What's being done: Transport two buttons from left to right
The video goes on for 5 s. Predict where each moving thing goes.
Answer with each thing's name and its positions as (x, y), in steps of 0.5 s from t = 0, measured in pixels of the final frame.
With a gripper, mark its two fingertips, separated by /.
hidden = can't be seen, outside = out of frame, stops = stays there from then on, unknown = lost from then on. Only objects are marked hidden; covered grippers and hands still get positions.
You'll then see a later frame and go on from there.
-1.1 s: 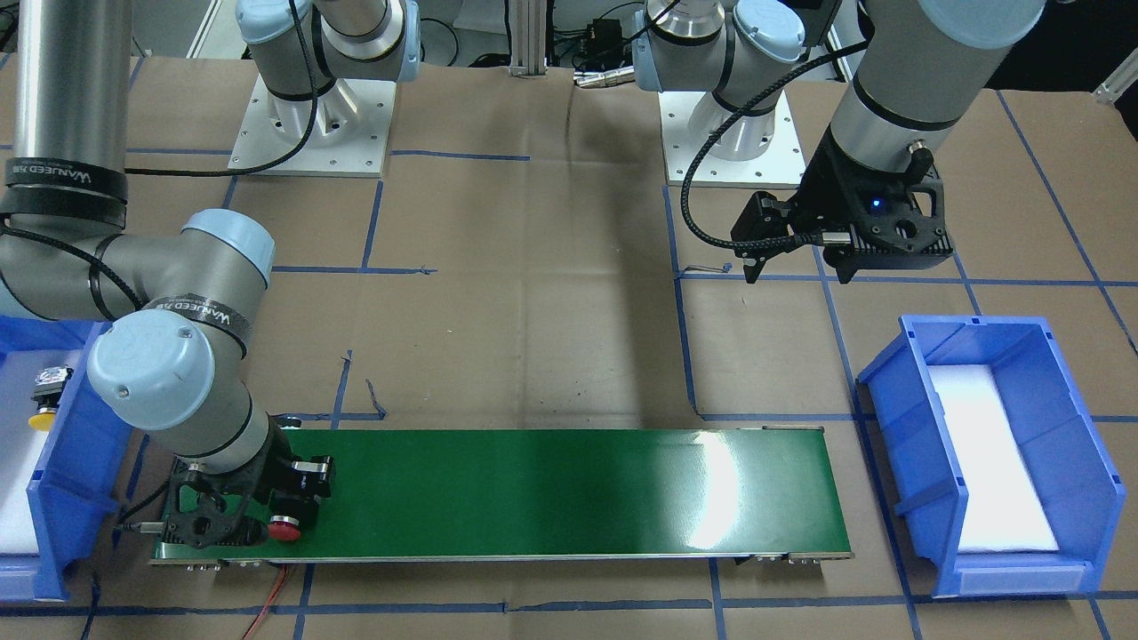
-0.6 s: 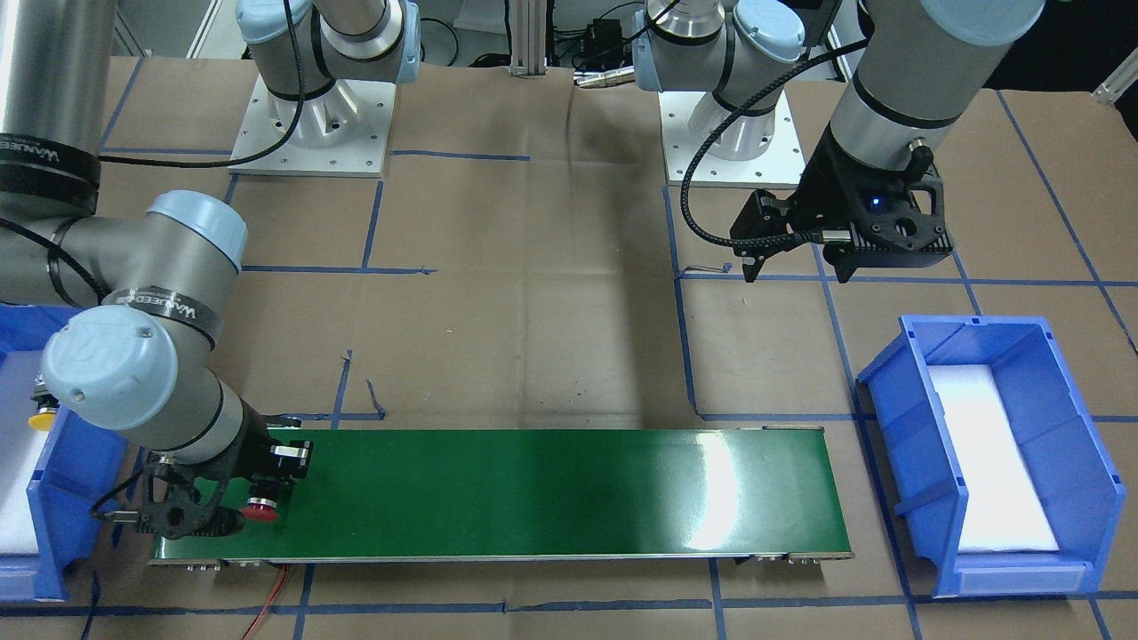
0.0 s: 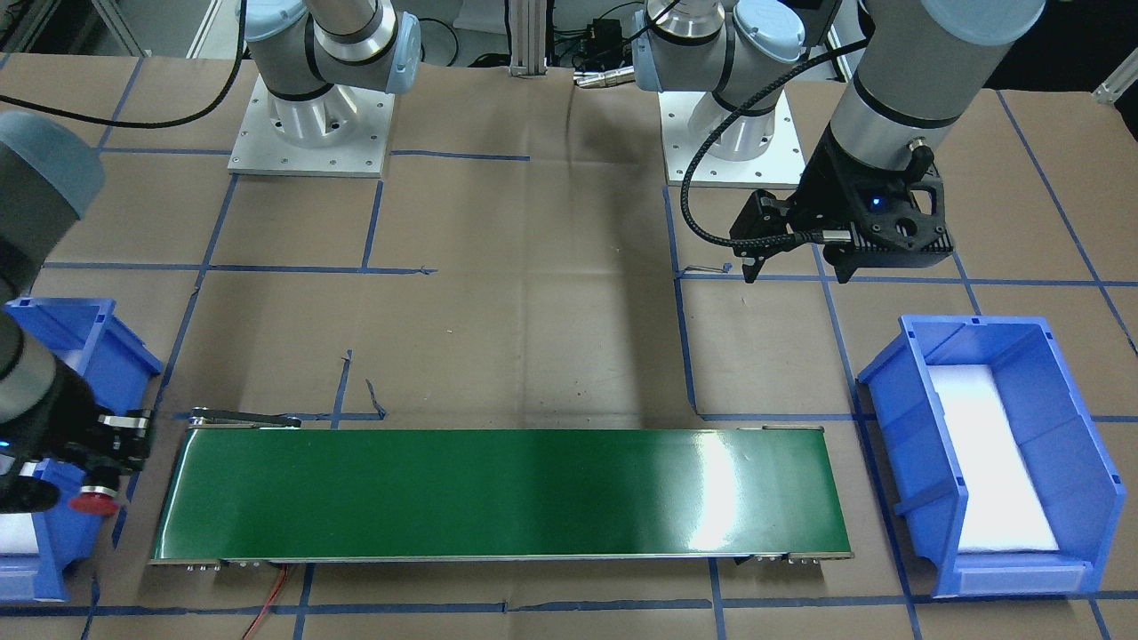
red push button: (98, 491) hidden hidden hidden (5, 487) stops
robot's right gripper: (142, 462)/(101, 463) outside outside (10, 467)/outside (32, 465)/outside (42, 463)/outside outside outside (125, 366)/(25, 367) (292, 269)/(199, 267) (315, 254)/(223, 251)

